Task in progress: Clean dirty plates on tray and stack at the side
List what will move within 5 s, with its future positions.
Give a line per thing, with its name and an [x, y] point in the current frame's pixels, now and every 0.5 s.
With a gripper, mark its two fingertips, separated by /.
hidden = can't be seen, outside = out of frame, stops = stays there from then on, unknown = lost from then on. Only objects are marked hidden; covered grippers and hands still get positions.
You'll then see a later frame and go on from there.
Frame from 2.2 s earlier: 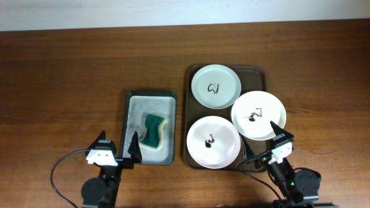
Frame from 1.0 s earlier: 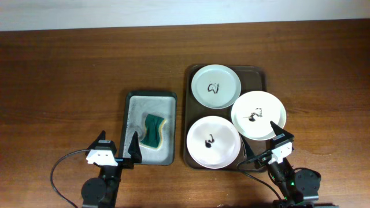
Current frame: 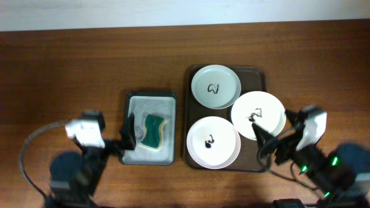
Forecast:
green and yellow sponge: [153, 132] [153, 132] [153, 132] [153, 133] [153, 134] [154, 134] [157, 132] [157, 130] [156, 125] [173, 126] [203, 131]
robot's left gripper: [99, 112]/[133, 115] [124, 114]/[151, 113] [147, 142]/[154, 142] [141, 125]/[156, 124] [149, 125]/[150, 125] [148, 130]/[154, 130] [149, 128]/[154, 128] [151, 118]/[163, 120] [157, 130]/[157, 130] [167, 110]/[167, 110] [202, 121]/[202, 121]
robot's right gripper: [254, 123]/[284, 112] [245, 109]/[272, 105] [243, 118]/[268, 116] [243, 117]/[268, 116] [243, 118]/[268, 116] [247, 126]/[269, 127] [240, 143]/[258, 146] [236, 141]/[260, 144] [238, 140]/[257, 142] [238, 143]/[247, 145] [237, 143]/[238, 143]

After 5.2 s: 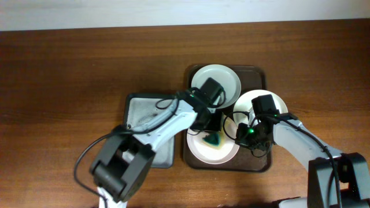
green and yellow sponge: [214, 133] [215, 133] [215, 132] [210, 132] [182, 132] [154, 131] [149, 131] [149, 130] [150, 133] stops
pale pink plate: [213, 138] [215, 136] [217, 135] [219, 133] [221, 129] [224, 124] [226, 122] [227, 121] [228, 120] [227, 120] [241, 115]
robot's left gripper: [216, 129]/[216, 129] [209, 135]/[209, 135] [204, 125]/[204, 125] [214, 132]/[214, 132] [162, 115]/[162, 115] [146, 127]/[146, 127] [148, 126]/[148, 126] [148, 126]/[148, 126] [149, 131]/[149, 131] stops
robot's right gripper: [238, 143]/[238, 143] [238, 143]/[238, 143] [239, 144]/[239, 144] [240, 144]/[241, 144] [256, 143]/[256, 143] [254, 122]/[255, 122] [250, 119]/[251, 119] [253, 119]/[253, 119] [253, 119]/[253, 119] [253, 119]/[253, 119] [263, 120]/[263, 120]

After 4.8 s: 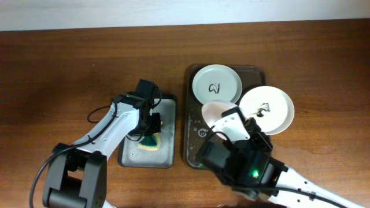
green and yellow sponge: [150, 135] [150, 135] [150, 135] [150, 135] [150, 135] [150, 135] [150, 135] [151, 134] [150, 135] [153, 135] [201, 116]
pale pink plate: [227, 120] [274, 105] [317, 111] [321, 117] stops
cream white plate: [267, 110] [267, 110] [267, 110] [267, 110] [267, 110] [265, 111] [232, 135] stops
small tray of soapy water: [147, 131] [147, 131] [147, 131] [147, 131] [147, 131] [147, 131] [147, 131] [147, 132] [147, 136] [147, 139] [147, 139]
robot's left gripper: [149, 130]/[149, 130] [149, 130]/[149, 130] [150, 130]/[150, 130] [150, 130]/[150, 130] [150, 130]/[150, 130] [150, 130]/[150, 130] [150, 130]/[150, 130] [150, 128]/[151, 128] [152, 122]/[152, 122] [153, 128]/[153, 128] [204, 110]/[204, 110]
robot's right gripper: [253, 120]/[254, 120] [302, 115]/[302, 115] [343, 130]/[343, 130] [310, 102]/[320, 111] [288, 109]/[299, 114] [291, 119]/[291, 119] [253, 139]/[261, 142] [261, 117]/[272, 118] [261, 119]/[272, 121] [257, 127]/[266, 128] [254, 133]/[256, 134]

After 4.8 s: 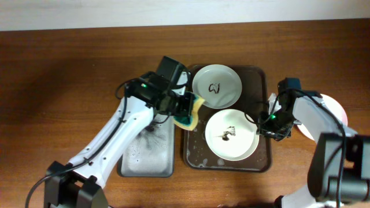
green and yellow sponge: [189, 113] [225, 124] [231, 127] [219, 125] [214, 128] [188, 118] [144, 131] [145, 134] [150, 135] stops
cream white plate: [232, 135] [231, 131] [231, 131] [231, 130] [228, 132] [238, 122] [248, 122] [236, 121] [225, 112] [228, 110] [230, 110]
robot's left gripper: [190, 108]/[190, 108] [225, 120]/[225, 120] [233, 129]/[233, 129] [211, 121]/[211, 121] [205, 126]/[205, 126] [191, 114]/[191, 114] [141, 127]/[141, 127] [144, 129]/[146, 129] [143, 129]/[147, 128] [133, 130]/[158, 127] [133, 129]/[158, 126]
robot's right gripper: [256, 133]/[263, 135] [255, 134]/[255, 134] [255, 134]/[255, 134] [254, 134]/[254, 134] [252, 135]/[252, 135] [263, 127]/[263, 127] [276, 128]/[277, 128] [262, 119]/[262, 119] [253, 110]/[253, 110] [257, 108]/[257, 108] [258, 108]/[258, 108]

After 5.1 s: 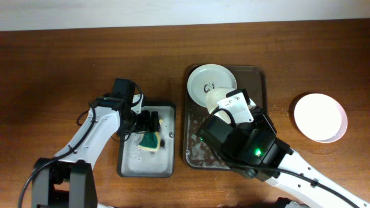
green and yellow sponge: [150, 135] [150, 135] [150, 135] [150, 135] [150, 135] [150, 135] [150, 135] [150, 135] [150, 135] [157, 127] [168, 113]
cream white plate: [231, 110] [231, 110] [277, 102] [313, 106] [321, 118] stops
pale blue-grey plate: [212, 86] [212, 86] [212, 86] [212, 86] [212, 86] [213, 88] [217, 103] [220, 122] [220, 128] stops
robot's left gripper: [133, 129]/[158, 126] [133, 129]/[158, 126] [133, 129]/[158, 126] [134, 129]/[159, 126] [134, 129]/[159, 126] [134, 129]/[159, 126] [134, 129]/[159, 126] [134, 129]/[159, 126] [133, 131]/[158, 128] [143, 130]/[158, 130] [151, 130]/[151, 130]
robot's right gripper: [258, 109]/[258, 108] [256, 107]/[256, 107] [280, 107]/[280, 107] [351, 134]/[351, 134] [304, 97]/[313, 105] [234, 79]/[245, 78] [238, 99]/[238, 99] [241, 129]/[249, 131] [253, 113]/[268, 113] [253, 119]/[265, 119] [254, 120]/[264, 121]

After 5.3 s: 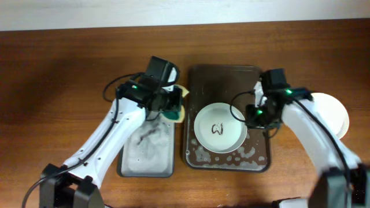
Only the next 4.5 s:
green and yellow sponge: [175, 105] [195, 112] [215, 120] [201, 124] [215, 122] [208, 124] [178, 126] [156, 132] [158, 135] [158, 135]
pale blue-grey plate: [220, 128] [219, 126] [217, 125] [214, 125] [217, 124] [217, 126] [222, 123] [233, 119] [236, 116] [234, 113]
robot's left gripper: [175, 101]/[175, 101] [214, 115]/[214, 115] [228, 119]/[228, 119] [196, 119]/[197, 119] [221, 113]/[221, 113] [198, 122]/[198, 122] [176, 105]/[176, 105] [153, 130]/[158, 129] [140, 122]/[168, 121] [140, 120]/[168, 120]
robot's right gripper: [246, 123]/[254, 124] [242, 124]/[242, 124] [242, 125]/[242, 125] [239, 127]/[239, 127] [241, 128]/[241, 128] [239, 128]/[239, 128] [249, 121]/[249, 121] [266, 117]/[266, 117] [259, 114]/[259, 114] [262, 111]/[262, 111]

